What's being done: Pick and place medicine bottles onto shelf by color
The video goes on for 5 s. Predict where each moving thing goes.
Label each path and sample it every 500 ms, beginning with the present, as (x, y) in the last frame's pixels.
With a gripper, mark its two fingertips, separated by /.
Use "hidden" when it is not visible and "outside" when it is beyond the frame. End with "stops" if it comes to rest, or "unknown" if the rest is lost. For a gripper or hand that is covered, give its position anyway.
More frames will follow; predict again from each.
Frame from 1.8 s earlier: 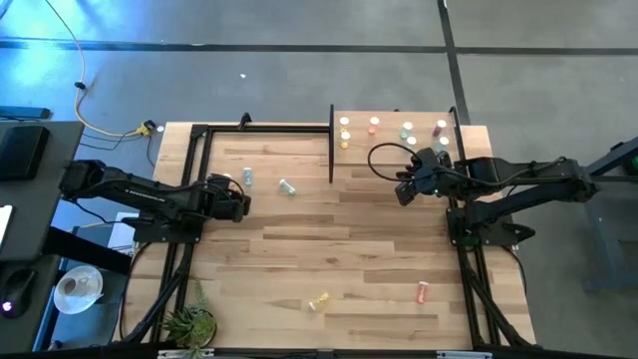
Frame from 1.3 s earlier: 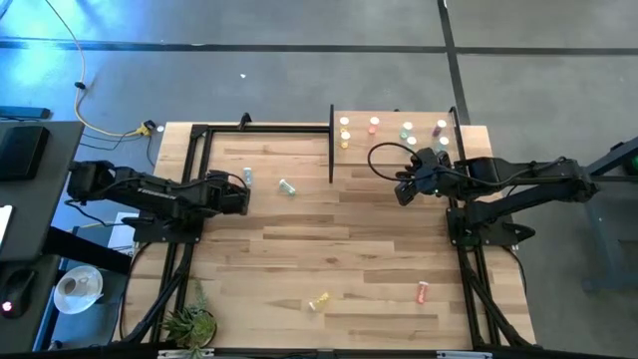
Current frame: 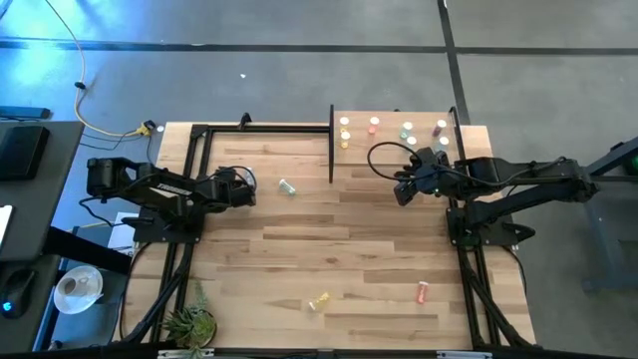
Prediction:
red bottle with white cap: hidden hidden hidden (274, 202) (284, 216) (290, 221) (293, 224) (296, 224) (297, 222) (299, 219) (303, 213)
robot's left gripper: (227, 180)/(232, 181) (239, 181)/(244, 183) (260, 176)/(263, 180) (284, 200)/(285, 206) (292, 215)/(293, 221) (296, 221)/(297, 227) (298, 225)/(299, 231) (303, 224)/(303, 230) (305, 221)/(306, 227) stops
robot's right gripper: (395, 175)/(403, 168) (391, 179)/(399, 172) (378, 185)/(383, 176) (354, 207)/(356, 196) (334, 215)/(335, 200) (313, 224)/(311, 209) (299, 228)/(298, 213) (296, 229)/(296, 214) (296, 225)/(296, 211) stops

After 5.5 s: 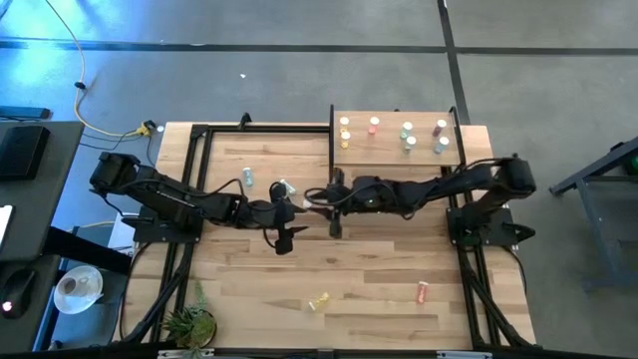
red bottle with white cap: (307, 207) (341, 178) (379, 162) (378, 154) (375, 147) (374, 144) stops
robot's left gripper: (307, 212)/(308, 227) (306, 211)/(308, 225) (307, 211)/(308, 225) (307, 211)/(308, 225) (307, 211)/(308, 225) (306, 211)/(308, 225) (306, 211)/(308, 225) (306, 211)/(308, 225) (306, 211)/(308, 225) (301, 208)/(304, 222) (280, 197)/(287, 208)
robot's right gripper: (306, 207)/(307, 199) (338, 178)/(340, 170) (375, 160)/(379, 154) (375, 152)/(380, 147) (369, 144)/(375, 140) (369, 141)/(375, 138) (369, 139)/(375, 137) (369, 139)/(377, 137) (367, 140)/(379, 136) (368, 138)/(380, 133) (366, 147)/(378, 139)

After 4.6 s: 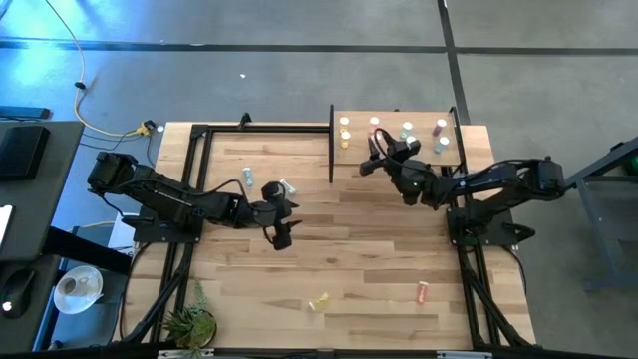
blue bottle with white cap: (247, 177) (247, 177) hidden hidden hidden hidden hidden hidden hidden (283, 190) (305, 198)
robot's left gripper: (299, 207)/(302, 220) (273, 192)/(281, 203) (247, 176)/(259, 181) (239, 174)/(252, 177) (239, 177)/(252, 178) (241, 179)/(253, 181) (240, 177)/(251, 180) (244, 180)/(248, 182) (254, 184)/(258, 188) (283, 191)/(285, 196) (305, 193)/(305, 199)
robot's right gripper: (369, 138)/(381, 133) (365, 150)/(377, 142) (364, 153)/(376, 145) (365, 153)/(377, 145) (365, 153)/(377, 145) (365, 152)/(377, 144) (365, 152)/(377, 145) (365, 153)/(377, 145) (357, 163)/(368, 154) (341, 193)/(347, 179) (335, 202)/(339, 188)

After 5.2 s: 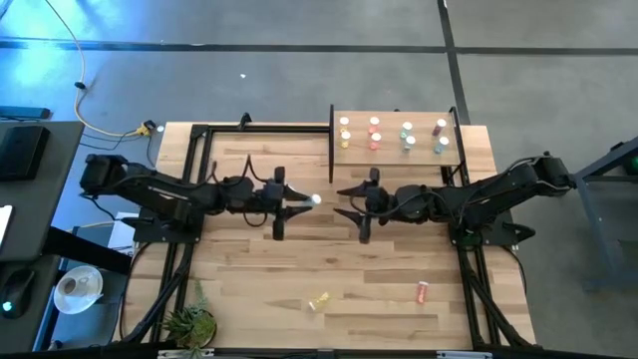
blue bottle with white cap: (312, 201) (321, 207) (322, 207) (323, 207) (324, 207) (324, 206) (333, 196) (356, 176) (388, 161) (413, 156) (425, 157)
robot's left gripper: (313, 200)/(313, 207) (324, 207)/(324, 214) (325, 207)/(325, 214) (325, 207)/(325, 214) (325, 206)/(325, 213) (325, 205)/(325, 213) (324, 195)/(326, 212) stops
robot's right gripper: (334, 208)/(337, 193) (333, 212)/(335, 196) (328, 214)/(330, 198) (322, 211)/(324, 196) (322, 210)/(323, 200) (322, 209)/(323, 201) (326, 202)/(328, 194) (353, 177)/(356, 169) (386, 157)/(392, 152) (409, 153)/(416, 150) (423, 150)/(430, 147)

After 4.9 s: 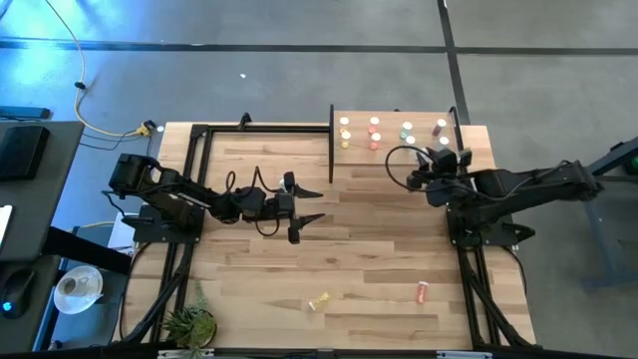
blue bottle with white cap: (421, 157) (436, 157) (445, 160) (445, 162) (445, 161) (445, 161) (446, 159) (442, 158) stops
robot's right gripper: (417, 152)/(424, 149) (435, 153)/(442, 151) (445, 157)/(452, 155) (442, 156)/(448, 154) (441, 159)/(447, 157) (441, 156)/(448, 154) (444, 153)/(451, 152) (441, 153)/(448, 151) stops

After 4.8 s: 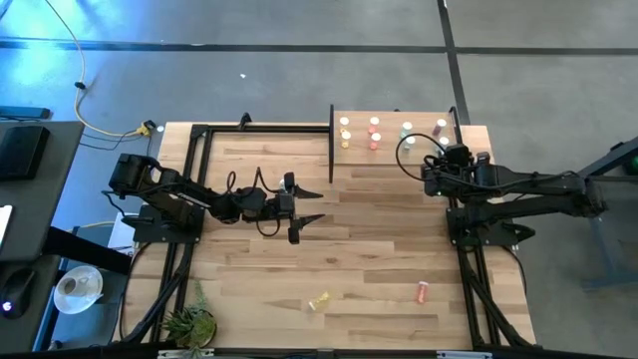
robot's left gripper: (324, 197)/(325, 215) (324, 197)/(325, 215) (322, 196)/(324, 213) (311, 193)/(314, 209) (294, 194)/(298, 209) (290, 197)/(294, 212) (290, 202)/(294, 218) stops
robot's right gripper: (439, 151)/(450, 149) (437, 149)/(449, 147) (436, 150)/(447, 147) (426, 154)/(436, 150) (405, 178)/(413, 172) (391, 211)/(399, 204) (396, 246)/(404, 240) (413, 273)/(422, 268) (426, 285)/(436, 282) (424, 287)/(435, 285) (418, 299)/(428, 297)

